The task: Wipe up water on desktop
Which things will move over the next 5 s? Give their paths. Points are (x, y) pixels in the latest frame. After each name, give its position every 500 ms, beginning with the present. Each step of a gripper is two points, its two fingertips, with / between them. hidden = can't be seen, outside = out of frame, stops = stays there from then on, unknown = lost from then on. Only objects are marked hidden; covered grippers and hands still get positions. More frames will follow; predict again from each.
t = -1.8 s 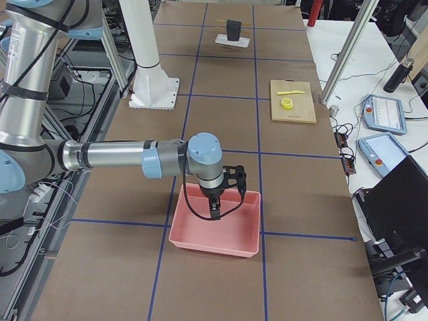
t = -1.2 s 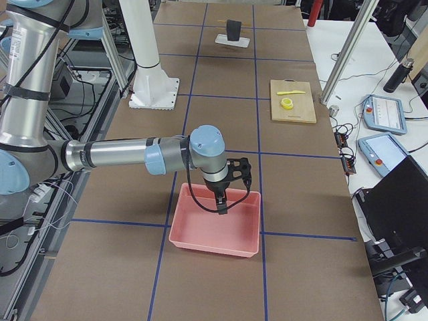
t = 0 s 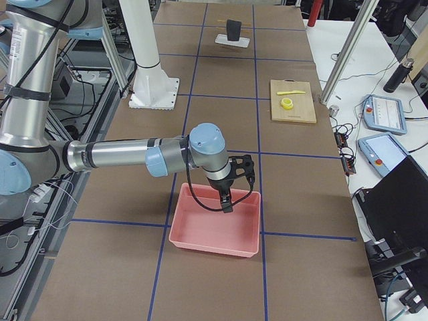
grey and pink cloth: (233, 30) (233, 30) (233, 30) (233, 30) (233, 30) (233, 30) (233, 30) (235, 28) (237, 26) (245, 23) (247, 31)
robot's left gripper: outside (245, 6)/(241, 10) (240, 14)/(236, 18) (238, 18)/(234, 21) (237, 21)/(235, 23) (237, 22)/(235, 24) (236, 23)/(235, 24) (236, 23)/(235, 23) (237, 19)/(237, 20) (247, 15)/(247, 15) (255, 14)/(255, 14)
robot's right gripper: (227, 187)/(230, 209) (227, 188)/(229, 211) (227, 188)/(229, 211) (226, 188)/(229, 211) (226, 188)/(229, 211) (226, 189)/(229, 211) (226, 189)/(229, 212) (226, 188)/(229, 211) (227, 188)/(230, 210) (231, 183)/(235, 206) (238, 168)/(244, 189)

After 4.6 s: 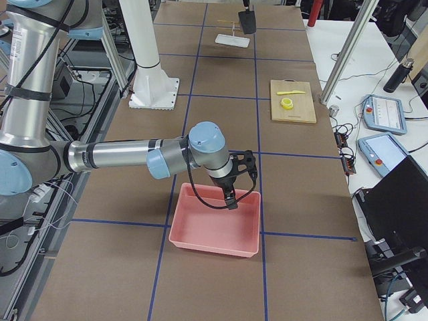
grey and pink cloth: (247, 22) (247, 33) (246, 44) (244, 53) (242, 60) (239, 68) (236, 70) stops
robot's left gripper: (249, 14)/(249, 14) (255, 16)/(255, 16) (251, 30)/(252, 30) (244, 45)/(244, 45) (243, 53)/(243, 53) (241, 58)/(241, 58) (238, 59)/(239, 59) stops
robot's right gripper: (231, 182)/(236, 204) (240, 164)/(246, 185) (247, 135)/(255, 153) (250, 113)/(261, 126) (240, 96)/(250, 106) (229, 84)/(238, 90) (223, 80)/(231, 86) (223, 81)/(230, 86) (227, 83)/(230, 85) stops

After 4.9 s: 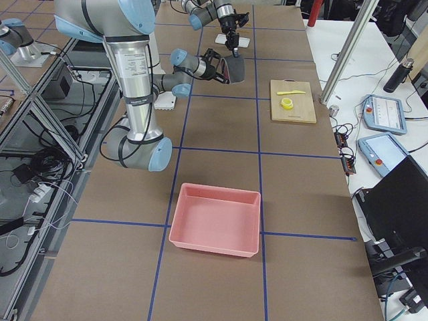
grey and pink cloth: (233, 69) (234, 69) (234, 70) (234, 74) (233, 90) (232, 98) stops
robot's left gripper: (236, 58)/(236, 58) (236, 59)/(236, 58) (236, 59)/(237, 59) (237, 59)/(237, 59) (234, 57)/(238, 54) (234, 57)/(238, 54) (242, 47)/(243, 46) (251, 23)/(248, 25) (257, 1)/(251, 5) outside outside
robot's right gripper: (229, 82)/(230, 83) (230, 82)/(230, 82) (231, 81)/(231, 81) (231, 81)/(231, 81) (232, 81)/(232, 81) (234, 84)/(234, 84) (236, 86)/(238, 89) (236, 86)/(239, 96) (237, 90)/(238, 100) (238, 97)/(238, 106) (235, 102)/(235, 109)

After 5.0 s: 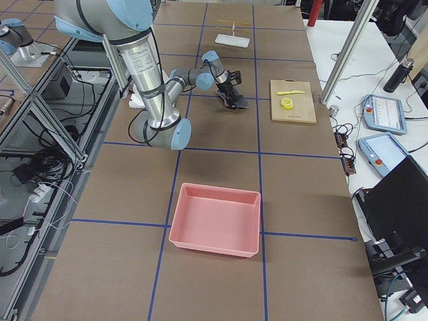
grey and pink cloth: (232, 98) (232, 98) (232, 102) (231, 112) (229, 121) (223, 128) (226, 117) (232, 102) (229, 108) (222, 127) (215, 146)
robot's right gripper: (235, 102)/(235, 109) (236, 104)/(236, 106) (238, 98)/(238, 98) (237, 95)/(237, 95) (232, 115)/(232, 115) (220, 128)/(220, 128) (229, 105)/(229, 105) (238, 84)/(237, 84) (229, 106)/(229, 107) (217, 136)/(217, 136) (214, 149)/(214, 149)

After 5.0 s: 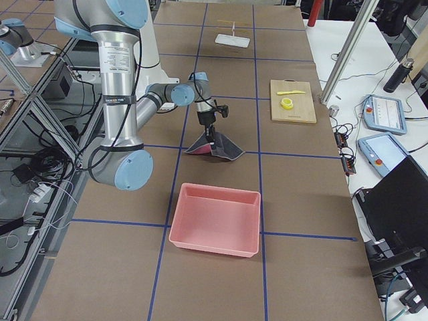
grey and pink cloth: (215, 146) (220, 131) (226, 107) (231, 87) (229, 87) (215, 106) (201, 126) (192, 145) (189, 171) (189, 203) (186, 217)
robot's right gripper: (214, 149)/(214, 149) (224, 121)/(223, 121) (228, 96)/(227, 96) (234, 67)/(234, 68) (232, 74)/(232, 74) (225, 93)/(225, 93) (205, 110)/(205, 110) (192, 127)/(192, 127) (194, 154)/(195, 154) (194, 193)/(194, 194) (188, 208)/(188, 209)

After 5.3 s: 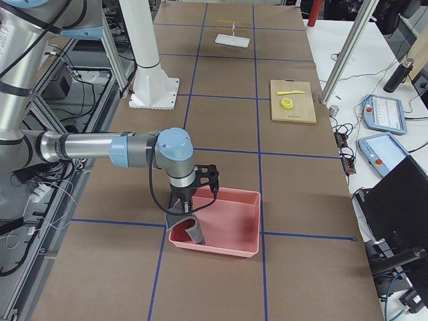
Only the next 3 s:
robot's right gripper: (190, 205)/(190, 213) (208, 185)/(209, 206) (206, 195)/(205, 217) stops

